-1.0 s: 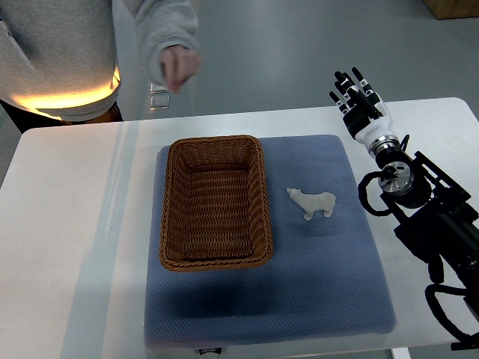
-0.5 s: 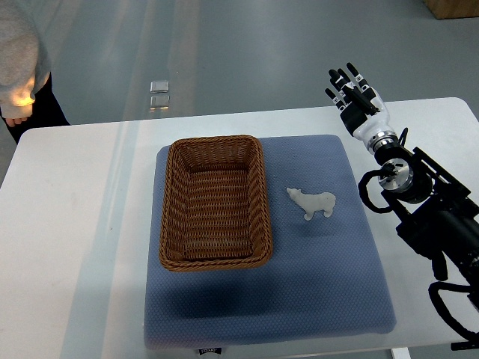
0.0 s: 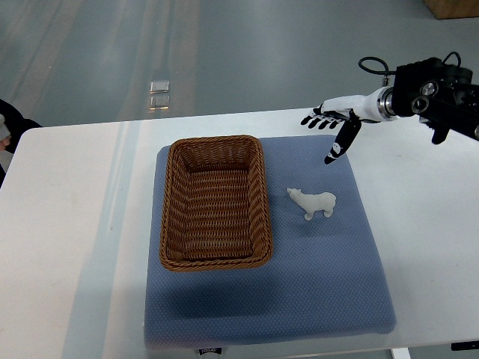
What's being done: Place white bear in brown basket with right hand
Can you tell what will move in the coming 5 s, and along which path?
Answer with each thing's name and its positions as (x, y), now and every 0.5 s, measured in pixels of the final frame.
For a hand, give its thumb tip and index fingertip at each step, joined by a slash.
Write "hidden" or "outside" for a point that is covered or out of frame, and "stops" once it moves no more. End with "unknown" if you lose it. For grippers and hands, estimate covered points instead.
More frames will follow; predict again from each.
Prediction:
white toy bear: (313, 203) (313, 203) (313, 203) (313, 203) (315, 191) (330, 137) (312, 116) (244, 144) (201, 172) (210, 183) (204, 187)
black and white robot hand: (327, 162)/(302, 123) (330, 169)/(295, 136) (325, 204)/(296, 169) (323, 215)/(299, 184) (323, 204)/(306, 180) (337, 151)/(323, 124) (318, 131)/(306, 103) (250, 158)/(238, 131) (208, 186)/(196, 160) (214, 197)/(203, 172) (215, 197)/(199, 171)

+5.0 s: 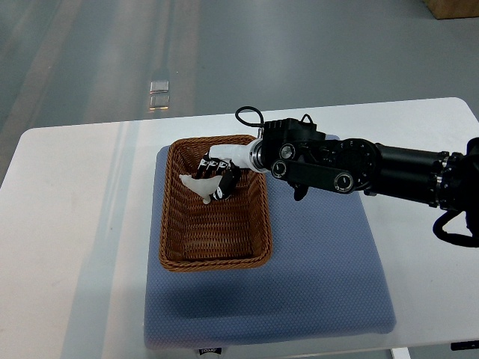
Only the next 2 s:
black and white robot hand: (215, 197)/(199, 171) (213, 192)/(196, 161) (236, 83)/(236, 48) (293, 51)/(309, 35) (346, 46)/(367, 40)

